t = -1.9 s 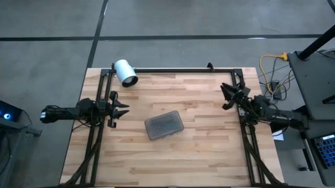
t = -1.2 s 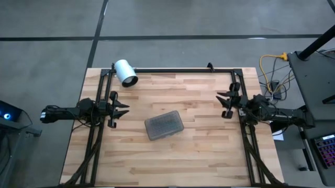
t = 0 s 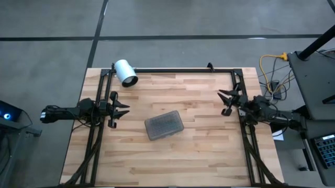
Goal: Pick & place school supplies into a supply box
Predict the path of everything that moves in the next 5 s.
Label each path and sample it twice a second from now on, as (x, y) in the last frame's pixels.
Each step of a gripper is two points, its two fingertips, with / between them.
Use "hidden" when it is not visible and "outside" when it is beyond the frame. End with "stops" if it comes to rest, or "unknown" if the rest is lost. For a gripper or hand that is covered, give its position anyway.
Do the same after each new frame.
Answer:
robot's right gripper: (217, 92)/(218, 90) (214, 96)/(215, 93) (213, 97)/(214, 95) (211, 103)/(212, 100) (211, 102)/(212, 100) (211, 102)/(212, 100) (212, 102)/(212, 100) (211, 102)/(212, 100) (211, 102)/(212, 100) (211, 112)/(211, 110) (212, 119)/(212, 117)

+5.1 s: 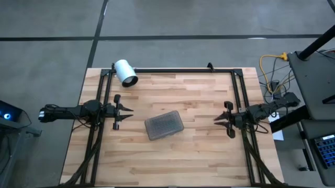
robot's right gripper: (213, 122)/(213, 120) (218, 133)/(218, 131) stops

